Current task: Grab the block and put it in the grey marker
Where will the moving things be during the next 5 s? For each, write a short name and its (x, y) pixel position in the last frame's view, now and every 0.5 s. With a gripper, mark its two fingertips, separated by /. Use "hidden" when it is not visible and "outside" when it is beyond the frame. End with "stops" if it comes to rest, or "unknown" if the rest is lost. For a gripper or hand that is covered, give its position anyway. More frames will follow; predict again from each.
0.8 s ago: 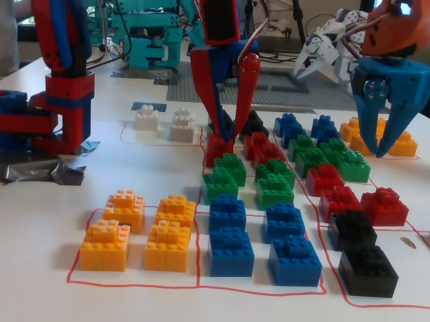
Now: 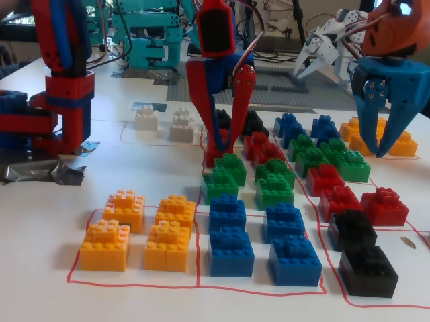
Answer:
white block: (146, 118) (146, 118) (146, 118) (146, 118) (146, 118) (146, 118) (146, 118) (147, 118) (153, 102) (148, 72) (143, 54)
left gripper: (222, 150)/(228, 148) (204, 113)/(210, 110) (180, 80)/(190, 77) (144, 82)/(173, 82) (131, 97)/(169, 99) (124, 108)/(169, 109) (122, 117)/(167, 118) (131, 123)/(162, 125) (138, 109)/(164, 112) (138, 80)/(158, 80) (139, 63)/(151, 59)

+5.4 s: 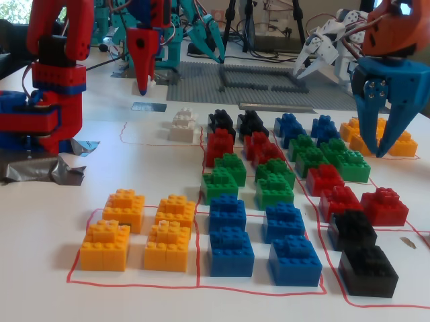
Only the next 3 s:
white block: (144, 83) (145, 89) (145, 94) (146, 100) stops
left gripper: (142, 95)/(151, 88) (142, 95)/(150, 88) (141, 95)/(149, 88) (140, 95)/(148, 88) (151, 46)/(157, 40) (200, 23)/(205, 21) (246, 62)/(252, 59)

